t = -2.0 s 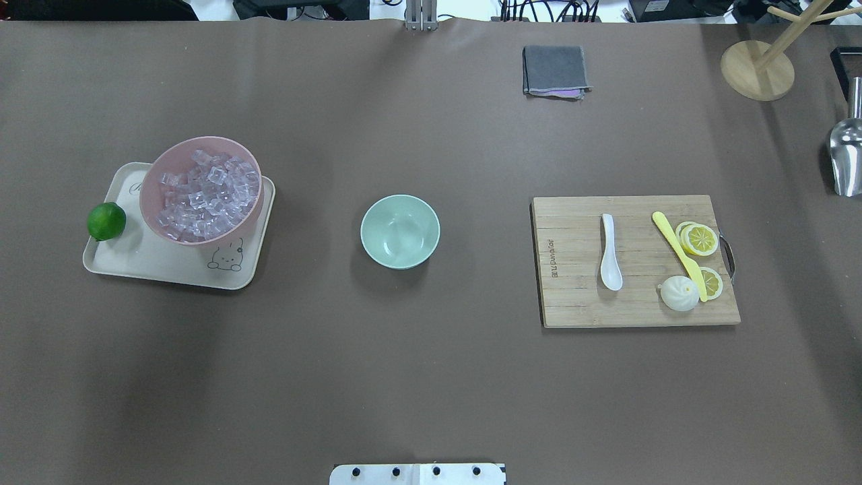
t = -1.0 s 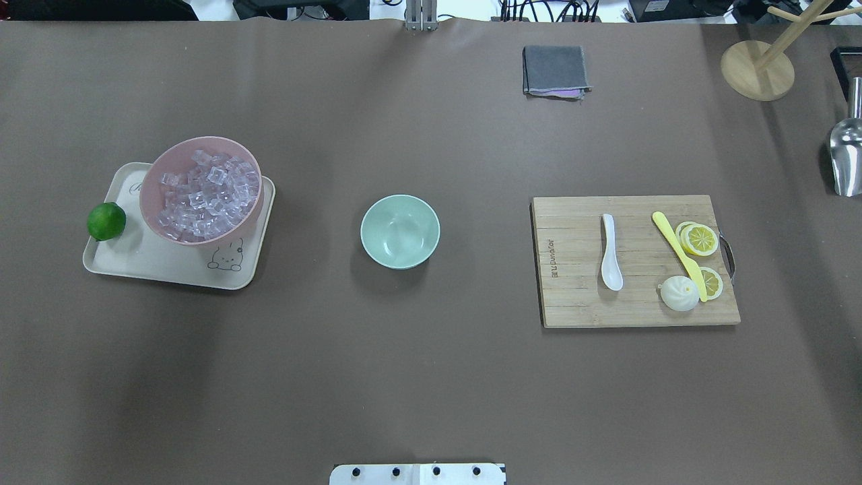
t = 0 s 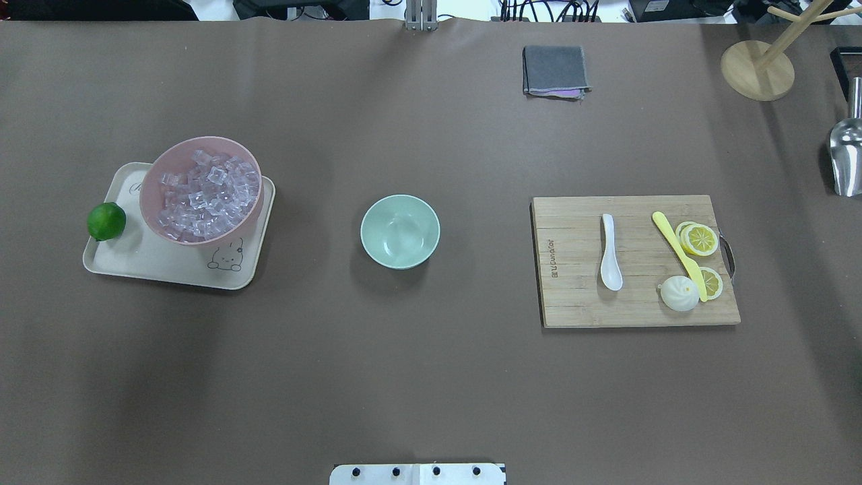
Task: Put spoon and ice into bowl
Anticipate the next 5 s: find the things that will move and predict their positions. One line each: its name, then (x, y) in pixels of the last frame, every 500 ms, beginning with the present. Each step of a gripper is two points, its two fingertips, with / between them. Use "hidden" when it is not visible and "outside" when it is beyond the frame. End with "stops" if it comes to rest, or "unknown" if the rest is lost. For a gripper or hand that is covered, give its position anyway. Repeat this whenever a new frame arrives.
robot's left gripper: outside outside outside outside outside outside (51, 102)/(103, 112) (148, 143)/(195, 147) (184, 159)/(228, 164) (190, 166)/(231, 172) (199, 177)/(234, 182)
robot's right gripper: outside outside outside outside outside outside outside outside outside (840, 177)/outside (826, 169)/outside

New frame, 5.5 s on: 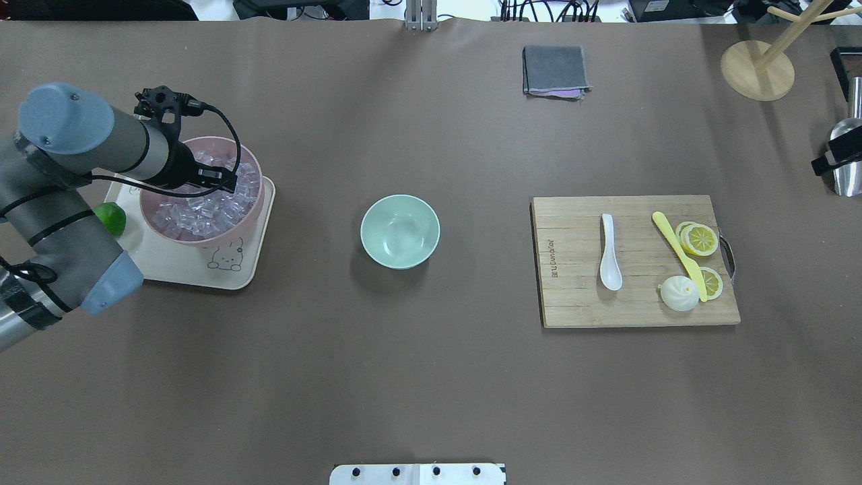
white ceramic spoon: (610, 255) (610, 255) (610, 255) (610, 255) (610, 255) (610, 255) (610, 255) (610, 255) (611, 253) (610, 246) (606, 226)
clear ice cube: (222, 179) (213, 166) (204, 153) (273, 137) (361, 169) (395, 197) (402, 202) (403, 204) (403, 208) (401, 219) (393, 247)
robot's left gripper: (204, 184)/(234, 190) (214, 179)/(226, 181) (200, 150)/(212, 152) (273, 136)/(285, 132) (354, 176)/(367, 171) (386, 202)/(398, 198) (391, 209)/(404, 205) (390, 211)/(403, 207) (391, 217)/(404, 213) (389, 220)/(404, 216) (368, 212)/(416, 201)
robot's right gripper: (825, 167)/outside (825, 166)/outside (820, 167)/outside (749, 185)/(807, 186) (651, 205)/(709, 206) (602, 226)/(652, 227) (598, 235)/(641, 236) (597, 245)/(636, 245) (609, 246)/(619, 246) (607, 239)/(616, 239) (606, 216)/(615, 216)

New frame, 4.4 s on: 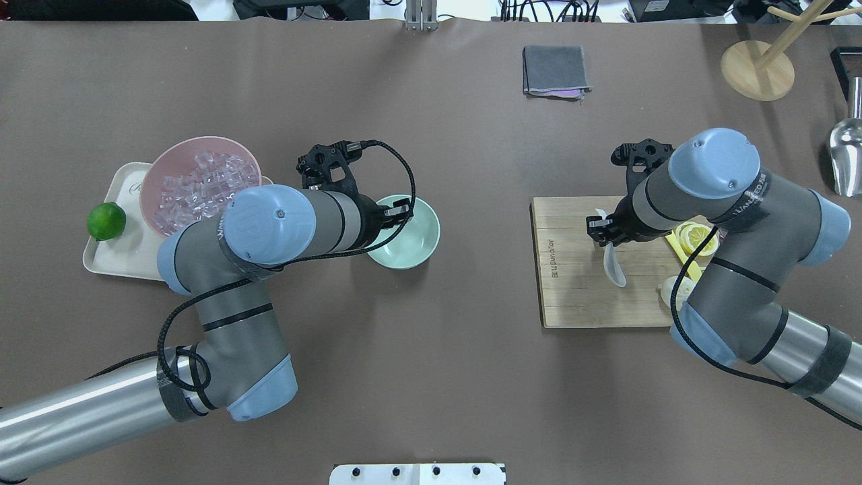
white ceramic spoon: (610, 251) (610, 229) (563, 221) (509, 215) (454, 209) (424, 209) (401, 221) stops
clear ice cube: (403, 213) (394, 242) (393, 247) (393, 247) (393, 247) (393, 247) (393, 247) hidden hidden hidden hidden
robot's left gripper: (390, 219)/(403, 215) (372, 219)/(419, 207) (311, 162)/(360, 158) (200, 107)/(250, 110) (68, 79)/(120, 94) (4, 73)/(57, 92) outside/(46, 92) outside/(40, 90) outside/(33, 92) outside/(22, 95) outside/(4, 116)
robot's right gripper: (607, 242)/(616, 242) (608, 221)/(617, 221) (570, 196)/(579, 197) (503, 193)/(512, 195) (452, 190)/(462, 193) (423, 196)/(432, 198) (400, 208)/(409, 211) (397, 214)/(406, 216) (375, 202)/(416, 211) (448, 176)/(505, 180) (632, 168)/(689, 155)

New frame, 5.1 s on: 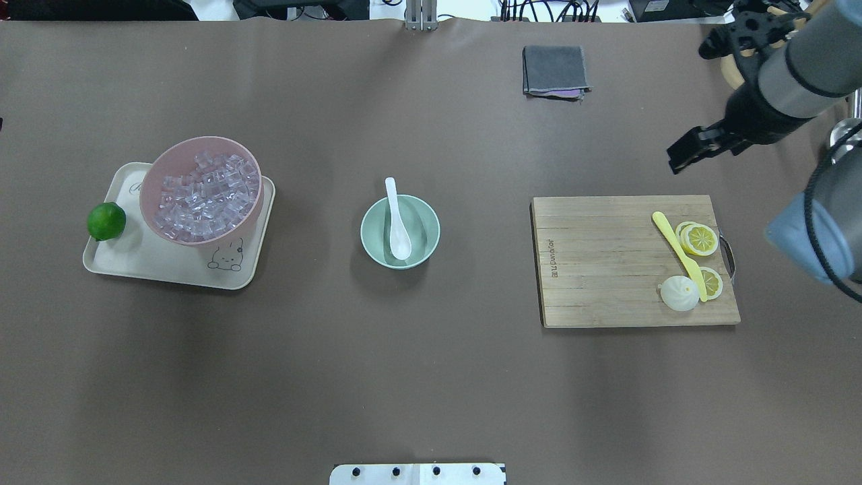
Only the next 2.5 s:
robot's right gripper: (669, 168)/(725, 151) (825, 170)/outside outside outside outside outside

